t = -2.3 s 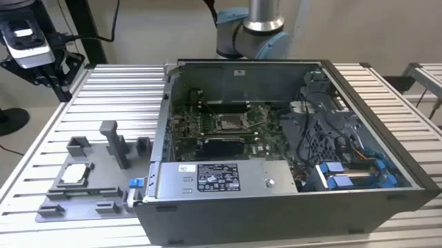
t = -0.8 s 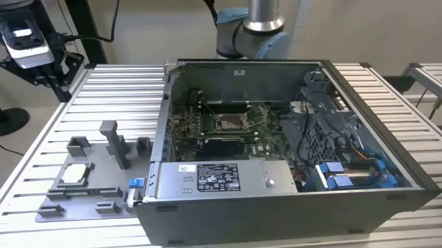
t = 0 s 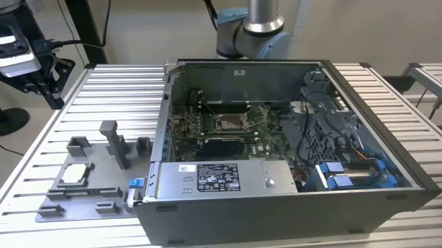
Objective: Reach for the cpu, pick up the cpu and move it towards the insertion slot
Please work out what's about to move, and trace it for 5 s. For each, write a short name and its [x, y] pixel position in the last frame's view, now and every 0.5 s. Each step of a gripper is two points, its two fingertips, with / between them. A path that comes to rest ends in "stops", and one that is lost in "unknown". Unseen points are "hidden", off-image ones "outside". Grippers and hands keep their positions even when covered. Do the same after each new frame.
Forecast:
gripper: [58, 104]/[58, 104] [56, 109]/[56, 109] [55, 111]/[55, 111] [52, 111]/[52, 111] [49, 112]/[49, 112] [49, 112]/[49, 112] [70, 106]/[20, 108] [70, 106]/[20, 108] [70, 106]/[20, 108] [70, 107]/[20, 108] [71, 109]/[22, 111]

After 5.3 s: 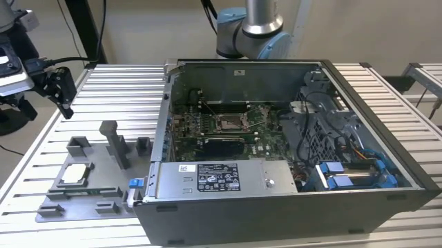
gripper: [72, 111]/[23, 112] [73, 113]/[25, 115] [74, 115]/[26, 116] [75, 116]/[27, 117] [75, 117]/[28, 119] [76, 118]/[29, 120] [77, 120]/[30, 121] [78, 121]/[31, 123] [78, 122]/[32, 124] stops

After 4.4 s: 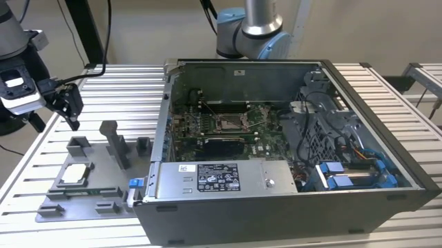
gripper: [79, 123]/[33, 125] [79, 124]/[33, 126] [80, 126]/[35, 128] [81, 129]/[36, 131] [81, 131]/[36, 133] [81, 134]/[37, 136] [82, 138]/[37, 139] [82, 140]/[37, 142] stops

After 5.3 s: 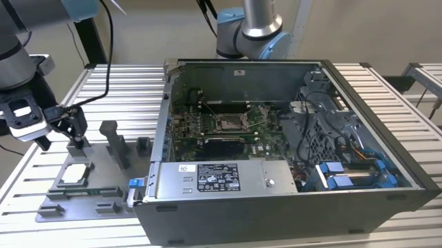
gripper: [83, 142]/[38, 144] [83, 144]/[39, 146] [83, 147]/[39, 149] [84, 151]/[40, 153] [84, 154]/[40, 156] [85, 156]/[42, 158] [86, 158]/[43, 160] [87, 161]/[45, 163] [88, 163]/[46, 165] stops

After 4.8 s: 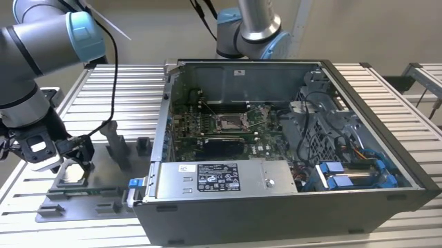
gripper: [89, 165]/[48, 167] [89, 166]/[48, 168] [90, 167]/[49, 169] [90, 167]/[49, 169] [90, 167]/[50, 170] [90, 167]/[50, 170] [90, 167]/[50, 170] [72, 171]/[72, 171] stops

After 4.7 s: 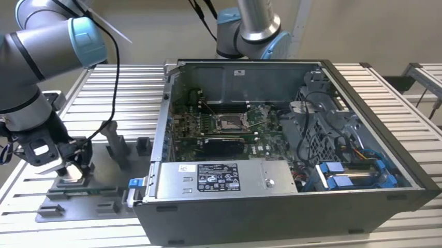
silver square CPU: [73, 172] [72, 170] [71, 169] [70, 167] [70, 166] [69, 165] [67, 163] [65, 161] [63, 158] [61, 155] [59, 152]
gripper: [72, 171]/[72, 171] [71, 170]/[71, 170] [70, 168]/[70, 168] [69, 167]/[69, 167] [69, 166]/[69, 166] [68, 166]/[68, 166] [67, 164]/[67, 164] [65, 160]/[65, 160] [63, 158]/[63, 158] [62, 156]/[62, 156] [60, 154]/[60, 154]

